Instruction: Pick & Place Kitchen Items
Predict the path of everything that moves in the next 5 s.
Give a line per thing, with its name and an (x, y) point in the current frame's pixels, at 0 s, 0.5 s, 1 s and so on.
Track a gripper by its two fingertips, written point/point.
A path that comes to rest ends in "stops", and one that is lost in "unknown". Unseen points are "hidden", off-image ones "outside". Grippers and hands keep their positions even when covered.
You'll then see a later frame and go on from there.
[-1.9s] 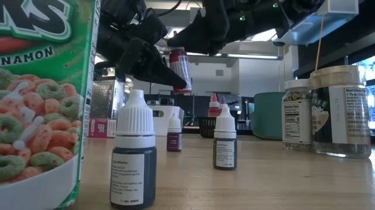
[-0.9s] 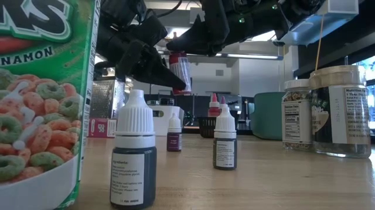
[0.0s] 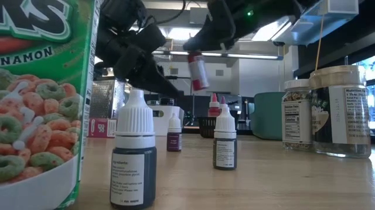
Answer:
red food coloring bottle: (196, 65) (223, 50) (223, 71) (224, 84) (225, 98) (229, 102) (228, 105) (224, 110) (223, 110) (221, 110) (220, 111)
robot's left gripper: (181, 96)/(179, 97) (176, 102)/(174, 104) (173, 105)/(171, 107) stops
robot's right gripper: (184, 49)/(187, 50) (213, 37)/(218, 37) (210, 56)/(213, 59) (217, 75)/(221, 76) (214, 88)/(219, 89) (220, 93)/(225, 93) (217, 95)/(222, 95) (212, 101)/(217, 100) (208, 97)/(213, 97) (206, 96)/(211, 96) (203, 93)/(208, 93)

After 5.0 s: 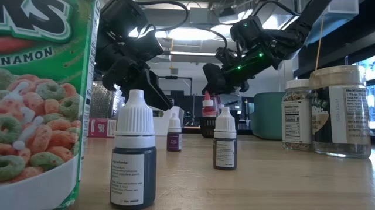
red food coloring bottle: (220, 111) (221, 111) (222, 112) (223, 112) (224, 113) stops
robot's right gripper: (203, 93)/(208, 93) (204, 95)/(209, 96) (204, 96)/(209, 96) (203, 97)/(209, 97) (201, 94)/(208, 94) (204, 75)/(210, 76) (230, 84)/(235, 86) (235, 91)/(242, 95) (230, 101)/(241, 106) (228, 101)/(240, 105) (231, 95)/(244, 102)

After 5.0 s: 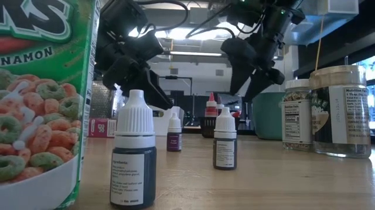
robot's right gripper: (231, 95)/(244, 102) (230, 106)/(244, 112) (231, 110)/(246, 114) (232, 111)/(244, 114) (230, 110)/(242, 114) (229, 113)/(241, 116) (230, 113)/(240, 116) (230, 113)/(240, 116) (230, 114)/(240, 116) (227, 106)/(237, 109) (227, 103)/(236, 105)

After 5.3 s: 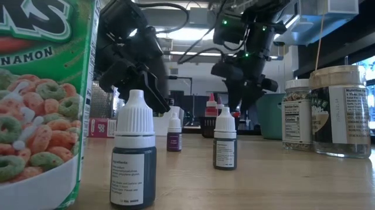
black plastic basket: (219, 127) (219, 127) (219, 127) (217, 126) (214, 125) (213, 126) stops
pink food coloring bottle: (212, 114) (212, 114) (212, 114) (211, 112) (211, 111) (204, 112) (199, 113) stops
dark food coloring bottle with red tip: (220, 116) (220, 116) (220, 116) (220, 116) (220, 115) (215, 116) stops
robot's right gripper: (230, 112)/(240, 114) (229, 114)/(239, 114) (231, 114)/(239, 115) (232, 118)/(240, 118) (231, 120)/(235, 120) (231, 119)/(234, 119) (224, 105)/(227, 105) (226, 88)/(228, 88) (222, 87)/(222, 87) (220, 86)/(220, 86) (214, 92)/(218, 93)

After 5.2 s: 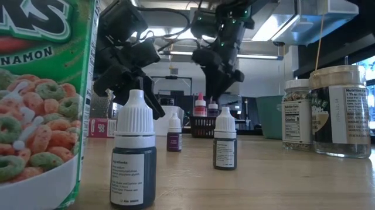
red food coloring bottle: hidden hidden hidden hidden hidden hidden hidden hidden (201, 111) (203, 111) (210, 96)
black plastic basket: (210, 127) (210, 127) (210, 127) (210, 127) (210, 127) (211, 127) (212, 127) (207, 127) (202, 127) stops
pink food coloring bottle: (200, 114) (200, 114) (200, 114) (198, 114) (196, 114) (197, 115) (197, 114) (194, 113) (189, 112) (192, 112) (193, 113)
dark food coloring bottle with red tip: (213, 116) (213, 116) (213, 116) hidden hidden hidden hidden hidden hidden hidden (204, 116)
robot's left gripper: (165, 115)/(160, 118) (162, 118)/(157, 121) (162, 118)/(157, 121) (161, 118)/(157, 121) (161, 118)/(157, 121) (161, 118)/(156, 122) stops
robot's right gripper: (207, 99)/(213, 100) (209, 106)/(216, 107) (209, 111)/(218, 111) (208, 115)/(217, 116) (206, 127)/(215, 127) (207, 133)/(215, 133) (209, 133)/(214, 132) (199, 120)/(203, 120) (199, 115)/(203, 114) (203, 115)/(207, 114) (207, 99)/(211, 98)

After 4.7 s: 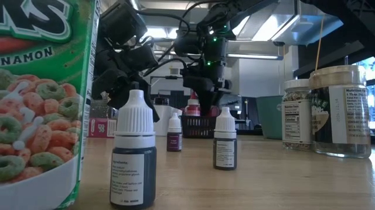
red food coloring bottle: (204, 111) (213, 85) (212, 34) hidden hidden hidden hidden hidden hidden hidden hidden
robot's left gripper: (159, 120)/(154, 123) (159, 120)/(155, 123) (166, 63)/(164, 58) outside outside outside outside outside outside outside outside
robot's right gripper: (204, 115)/(208, 113) (214, 88)/(218, 87) (212, 38)/(216, 40) outside outside outside outside outside outside outside outside

